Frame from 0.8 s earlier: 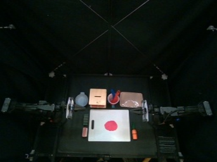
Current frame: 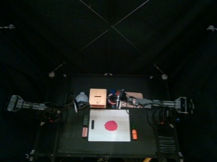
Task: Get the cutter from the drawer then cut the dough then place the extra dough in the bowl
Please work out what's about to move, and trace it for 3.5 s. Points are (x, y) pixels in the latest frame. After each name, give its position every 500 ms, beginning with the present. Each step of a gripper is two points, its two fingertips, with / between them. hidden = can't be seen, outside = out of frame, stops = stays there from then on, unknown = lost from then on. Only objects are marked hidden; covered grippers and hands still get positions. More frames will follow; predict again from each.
left gripper: (87, 104)/(87, 108) (93, 106)/(92, 111) (96, 107)/(95, 110) (97, 107)/(98, 110) (97, 107)/(99, 109) (98, 107)/(99, 108) (98, 108)/(99, 109) (99, 109)/(100, 110)
right gripper: (109, 97)/(108, 102) (96, 96)/(95, 102) stops

